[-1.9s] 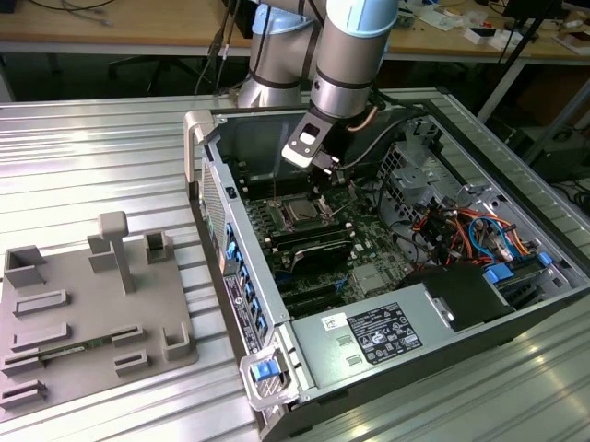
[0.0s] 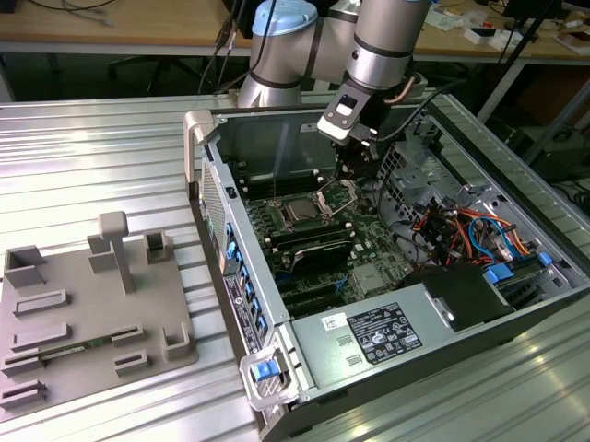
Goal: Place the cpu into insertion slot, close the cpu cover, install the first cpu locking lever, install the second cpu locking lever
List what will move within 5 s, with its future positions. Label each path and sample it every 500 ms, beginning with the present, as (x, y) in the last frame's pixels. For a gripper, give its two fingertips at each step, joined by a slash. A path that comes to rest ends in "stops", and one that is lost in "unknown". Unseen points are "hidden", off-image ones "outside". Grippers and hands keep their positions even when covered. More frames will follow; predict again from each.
gripper: (343, 173)/(343, 173) (349, 172)/(348, 172) (355, 170)/(355, 170) (364, 169)/(364, 169) (365, 172)/(365, 172) (364, 176)/(364, 176) (361, 182)/(361, 181) stops

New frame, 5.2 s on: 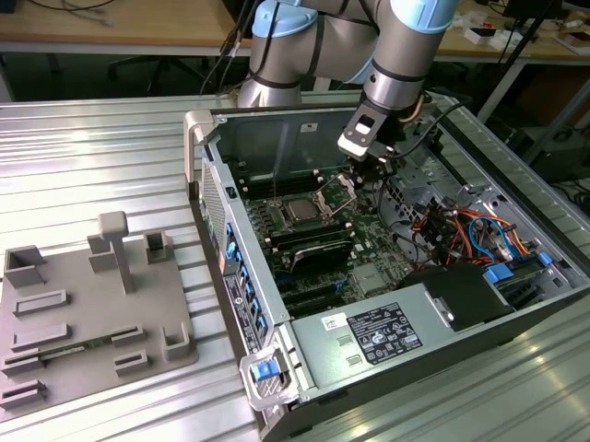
gripper: (357, 182)/(357, 182) (355, 183)/(355, 182) (354, 183)/(354, 183) (352, 183)/(352, 183) (350, 184)/(350, 183) (349, 184)/(349, 184) (347, 184)/(347, 184) (344, 185)/(344, 184) (342, 185)/(342, 185) stops

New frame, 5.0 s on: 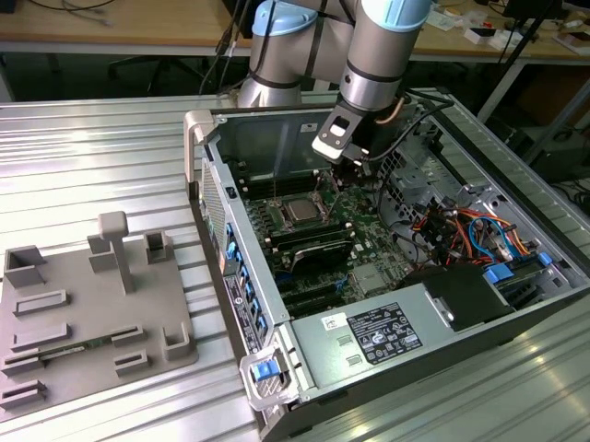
metal CPU socket cover: (326, 192) (325, 192) (315, 200) (303, 209) stops
gripper: (338, 186)/(338, 186) (337, 186)/(337, 186) (335, 186)/(335, 186) (333, 187)/(333, 186) (333, 187)/(333, 186) (330, 187)/(330, 187) (324, 189)/(324, 188) (318, 190)/(318, 190) (312, 192)/(312, 192) (308, 194)/(308, 194) (302, 197)/(302, 196)

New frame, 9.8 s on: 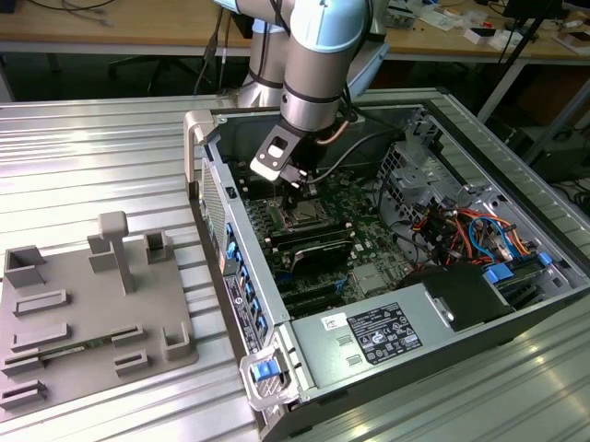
gripper: (293, 203)/(293, 202) (294, 202)/(294, 202) (301, 200)/(301, 200) (306, 200)/(306, 200) (306, 200)/(306, 200) (306, 200)/(306, 199) (307, 199)/(306, 199) (310, 189)/(310, 189) (313, 180)/(313, 180) stops

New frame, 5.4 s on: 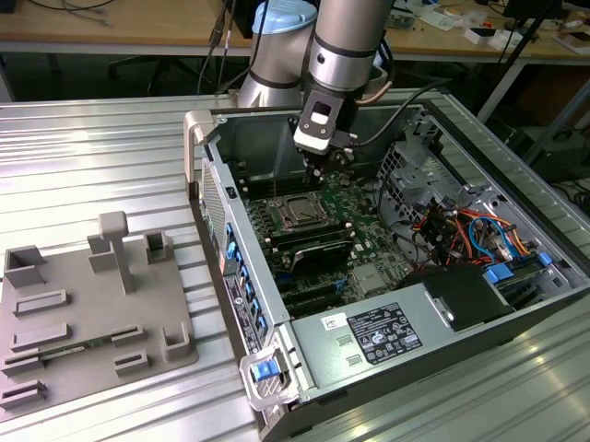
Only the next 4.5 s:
gripper: (314, 178)/(314, 178) (314, 178)/(314, 177) (314, 177)/(314, 177) (313, 177)/(313, 177) (307, 178)/(306, 178) (299, 180)/(298, 180) (299, 180)/(298, 180) (298, 179)/(298, 179) (296, 180)/(296, 179) (293, 180)/(293, 180)

